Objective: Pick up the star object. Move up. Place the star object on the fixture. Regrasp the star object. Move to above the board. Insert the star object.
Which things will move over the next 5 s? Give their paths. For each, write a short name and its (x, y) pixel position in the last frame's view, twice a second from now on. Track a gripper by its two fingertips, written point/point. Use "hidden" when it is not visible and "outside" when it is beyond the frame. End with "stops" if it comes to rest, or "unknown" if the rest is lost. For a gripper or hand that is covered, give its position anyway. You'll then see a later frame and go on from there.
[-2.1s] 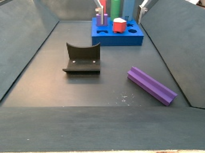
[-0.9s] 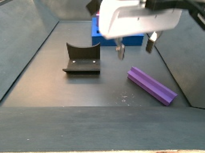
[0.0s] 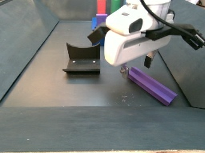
purple star peg: (152, 86) (152, 86) (152, 86) (153, 85) (153, 84) (151, 82) (153, 77) (156, 71) (158, 66) (160, 60) (163, 54)
gripper: (126, 77)/(145, 67) (129, 82)/(147, 71) (135, 87)/(151, 75) (140, 85)/(149, 77) (140, 82)/(146, 77) (138, 82)/(145, 77) (139, 76)/(146, 71) (140, 70)/(148, 65) (141, 64)/(149, 59) (143, 59)/(151, 54) (146, 51)/(154, 46)

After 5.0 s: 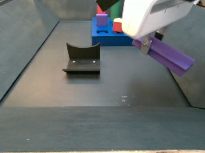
purple star peg: (163, 54) (168, 44) (160, 27) (138, 15) (123, 10) (112, 10) (104, 15) (99, 16) (93, 17) (88, 17) (86, 26)
gripper: (146, 51)/(154, 46) (149, 42)/(157, 37) (141, 26)/(151, 23) (122, 12)/(135, 12) (111, 6)/(124, 7) (102, 8)/(114, 9) (96, 11)/(108, 11) (91, 10)/(103, 10) (87, 8)/(99, 8) (82, 8)/(93, 7) (80, 17)/(91, 16)

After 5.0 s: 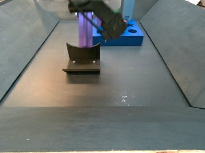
purple star peg: (86, 26) (85, 41) (84, 46) (83, 48) stops
gripper: (80, 17)/(91, 16) (80, 33)/(90, 32) (73, 36)/(96, 36) (71, 22)/(95, 21) (67, 3)/(94, 2) outside outside outside outside outside outside

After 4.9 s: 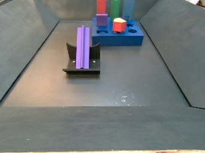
purple star peg: (83, 48) (83, 48) (83, 48) (83, 47) (82, 43) (78, 30) (79, 16) (80, 3) (106, 1) hidden hidden
gripper: outside (67, 2)/outside (71, 22)/(95, 20) (72, 35)/(95, 33) (76, 34)/(87, 33) (73, 19)/(84, 17) (70, 1)/outside outside outside outside outside

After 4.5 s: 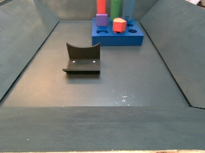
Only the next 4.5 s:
purple star peg: hidden hidden (124, 1) (128, 4) (132, 6) (134, 8) (133, 8) (132, 9) (132, 11) (133, 15)
gripper: outside outside outside outside outside outside outside outside outside/(137, 1) (129, 8)/(137, 9)

